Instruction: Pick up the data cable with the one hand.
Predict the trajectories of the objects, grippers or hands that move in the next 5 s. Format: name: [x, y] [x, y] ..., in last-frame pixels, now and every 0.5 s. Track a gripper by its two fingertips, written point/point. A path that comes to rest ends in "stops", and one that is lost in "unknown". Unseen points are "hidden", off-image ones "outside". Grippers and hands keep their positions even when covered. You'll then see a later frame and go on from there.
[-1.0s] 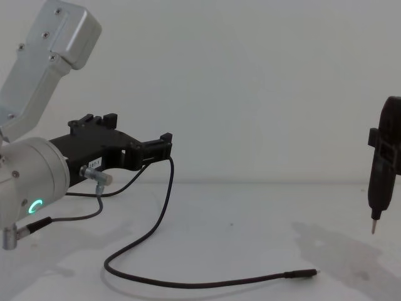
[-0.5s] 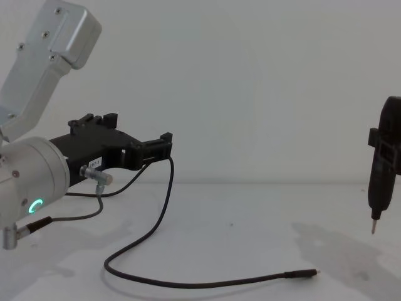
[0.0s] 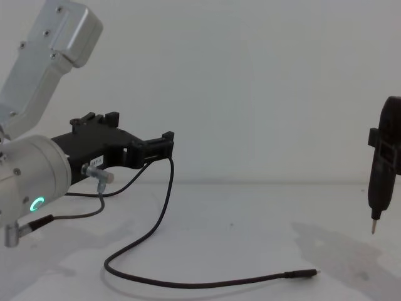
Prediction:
left gripper: [170, 136]/[115, 117] [197, 125]/[143, 105] [224, 118]/[176, 91] [231, 131]/[194, 96] [232, 150]/[209, 105] [227, 192]/[206, 148] [237, 226]/[214, 180] [235, 251]/[216, 200] [243, 272]/[224, 218] [244, 288]/[224, 235] [246, 297]/[223, 245]

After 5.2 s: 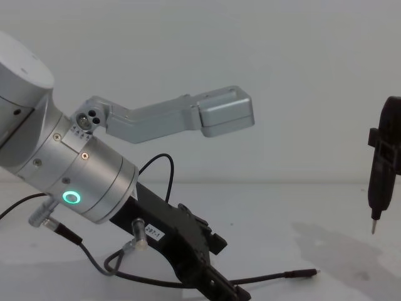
black data cable: [151, 233] [151, 233] [149, 230] [148, 227] [151, 223] [161, 206] [165, 196] [169, 185] [171, 181] stops
black test pen: [384, 161] [384, 161] [384, 161] [384, 160] [385, 148] [386, 104] [381, 88] [375, 73] [376, 66] [380, 65] [385, 64]
left gripper: [246, 299]/[223, 247] [243, 291]/[227, 253] [236, 278]/[230, 261] [234, 269]/[232, 261] [238, 256]/[236, 248] [253, 211]/[251, 203] [263, 190]/[261, 182] [273, 169]/[271, 161] [278, 160]/[275, 152] stops
right gripper: [380, 147]/[372, 137] [380, 147]/[372, 137] [380, 147]/[372, 137] [380, 145]/[372, 135] [382, 132]/[374, 123] [386, 82]/[377, 75] [383, 63]/[373, 57] [379, 43]/[369, 39] [380, 35]/[370, 31] [384, 34]/[374, 30] [388, 33]/[377, 28]

